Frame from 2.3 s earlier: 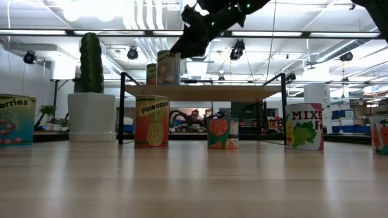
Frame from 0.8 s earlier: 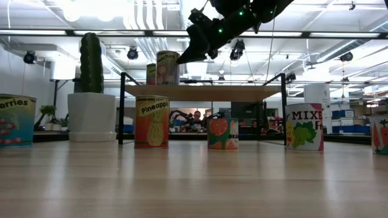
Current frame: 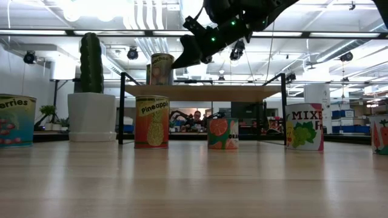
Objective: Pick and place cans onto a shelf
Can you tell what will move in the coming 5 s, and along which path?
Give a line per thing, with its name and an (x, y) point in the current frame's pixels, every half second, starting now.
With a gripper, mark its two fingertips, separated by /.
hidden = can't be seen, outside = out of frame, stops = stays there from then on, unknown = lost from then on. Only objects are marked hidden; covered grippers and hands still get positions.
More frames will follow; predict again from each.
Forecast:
peaches can: (162, 71) (158, 71) (154, 72) stops
robot's right gripper: (173, 66)/(173, 66) (171, 66)/(171, 66) (167, 69)/(167, 69) (166, 70)/(166, 70) (165, 68)/(166, 68) (177, 42)/(177, 42) (219, 19)/(219, 19) (255, 81)/(255, 82) (235, 109)/(235, 109) (227, 110)/(229, 109) (222, 118)/(230, 114)

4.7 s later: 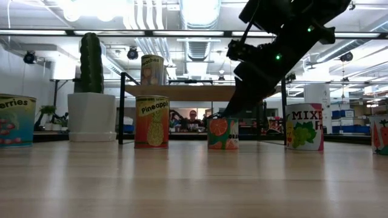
oranges can: (223, 133) (223, 133) (221, 133) (212, 95) (205, 83) (200, 74) stops
robot's right gripper: (226, 117)/(231, 114) (222, 125)/(231, 120) (219, 133)/(226, 128) (210, 90)/(216, 95) (189, 53)/(199, 57) (195, 71)/(205, 73) (196, 74)/(207, 76) (196, 64)/(209, 67) (201, 43)/(209, 47) (211, 40)/(211, 40) (222, 60)/(222, 60)

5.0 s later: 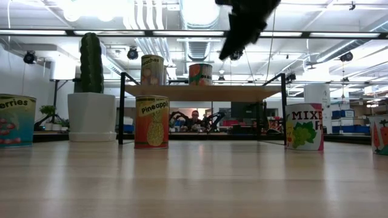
oranges can: (201, 75) (201, 75) (201, 75) (204, 75) (219, 76) (227, 75) (233, 76) (238, 76) stops
robot's right gripper: (222, 60)/(222, 60) (207, 50)/(207, 51) (200, 59)/(200, 59) (200, 69)/(201, 69) (222, 71)/(222, 71) (218, 71)/(218, 71) (229, 73)/(229, 73) (234, 73)/(234, 73) (234, 57)/(234, 57) (249, 33)/(249, 33) (258, 56)/(258, 56)

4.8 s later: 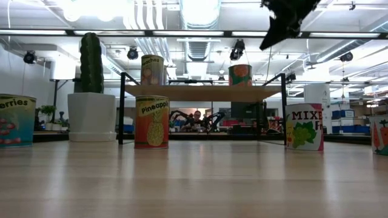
robot's left gripper: outside (227, 21)/(227, 21) (240, 58)/(240, 58) (237, 65)/(237, 65) (234, 68)/(234, 68) (230, 69)/(230, 69) (229, 71)/(229, 71) (228, 72)/(228, 72) (224, 73)/(224, 73) (222, 71)/(222, 71) (194, 42)/(194, 42)
robot's right gripper: (260, 50)/(260, 50) (252, 61)/(252, 61) (247, 77)/(247, 77) (247, 73)/(247, 73) (250, 70)/(250, 70) (255, 70)/(255, 70) (247, 76)/(247, 76) (251, 72)/(251, 72) (252, 72)/(252, 72) (258, 65)/(258, 65) (258, 39)/(258, 39)

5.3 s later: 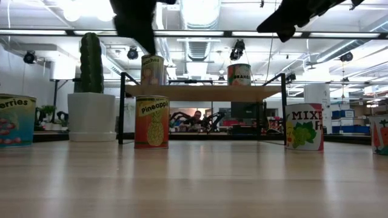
pineapple can: (152, 122) (152, 122) (152, 122) (152, 122) (152, 122) (152, 122) (167, 91) (188, 38) (177, 47) (157, 56) (166, 60)
robot's left gripper: (152, 52)/(152, 52) (141, 55)/(147, 47) (143, 82)/(168, 74) (138, 93)/(164, 90) (139, 100)/(166, 97) (142, 107)/(165, 104) (147, 97)/(168, 91) (187, 16)/outside (180, 33)/(193, 23) (152, 47)/(168, 44) (159, 50)/(176, 46)
robot's right gripper: (257, 30)/(257, 30) (256, 21)/(256, 21) (258, 21)/(258, 21) (259, 24)/(259, 24) (259, 24)/(259, 24) (259, 24)/(259, 24) (259, 25)/(259, 25) (259, 25)/(259, 25) (260, 27)/(260, 27) (261, 28)/(261, 28) (262, 30)/(262, 30)

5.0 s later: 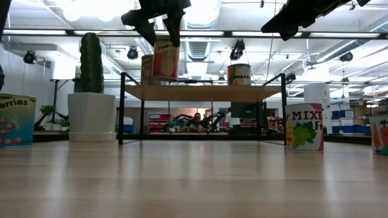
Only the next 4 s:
pineapple can: (166, 60) (170, 64) (169, 64) (169, 65) (169, 65) (169, 65) (168, 65) (163, 65) (159, 65)
robot's left gripper: (159, 50)/(176, 46) (162, 53)/(181, 50) (163, 49)/(179, 47) (167, 5)/(175, 7) outside outside outside stops
robot's right gripper: (262, 30)/(262, 30) (262, 30)/(262, 30) (262, 30)/(262, 30) (255, 28)/(255, 28) (225, 28)/(225, 28) (193, 46)/(193, 46) (181, 61)/(181, 61) (175, 60)/(175, 60) (174, 62)/(174, 62)

